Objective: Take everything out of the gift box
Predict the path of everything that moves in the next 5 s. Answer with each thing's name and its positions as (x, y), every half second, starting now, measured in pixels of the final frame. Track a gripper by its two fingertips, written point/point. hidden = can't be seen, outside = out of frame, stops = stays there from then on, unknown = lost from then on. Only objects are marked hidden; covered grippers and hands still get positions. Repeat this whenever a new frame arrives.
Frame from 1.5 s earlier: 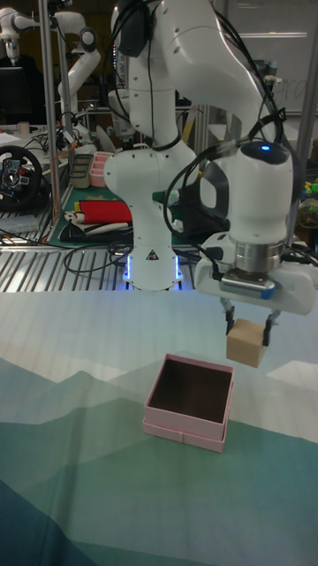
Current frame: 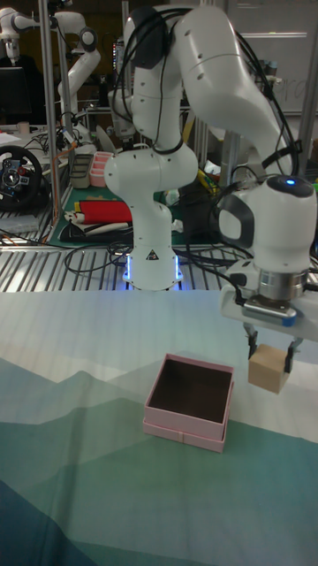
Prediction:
wooden cube: (270, 369) (269, 371) (268, 375) (268, 379) (270, 390) (273, 401) (274, 410) stops
robot gripper: (251, 360)/(288, 372) (251, 362)/(287, 375) (250, 366)/(286, 379) (250, 366)/(286, 380) (248, 361)/(290, 375) (247, 355)/(294, 370) (243, 351)/(294, 366) (227, 353)/(278, 365) (210, 354)/(262, 365) (194, 356)/(247, 365) (187, 363)/(240, 369)

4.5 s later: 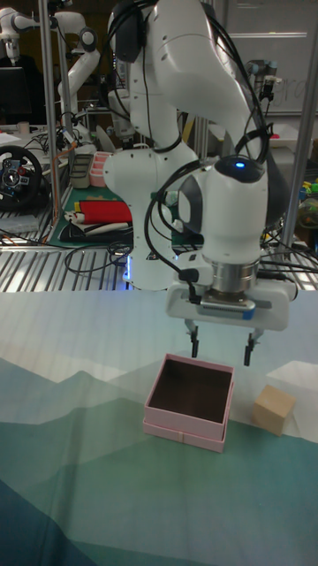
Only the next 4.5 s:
robot gripper: (194, 356)/(247, 365) (187, 363)/(240, 369) (179, 372)/(232, 374) (186, 372)/(224, 373) (194, 372)/(217, 373) (201, 373)/(209, 373) (215, 369)/(221, 369) (237, 363)/(242, 364) (234, 358)/(240, 358) (224, 350)/(230, 350)

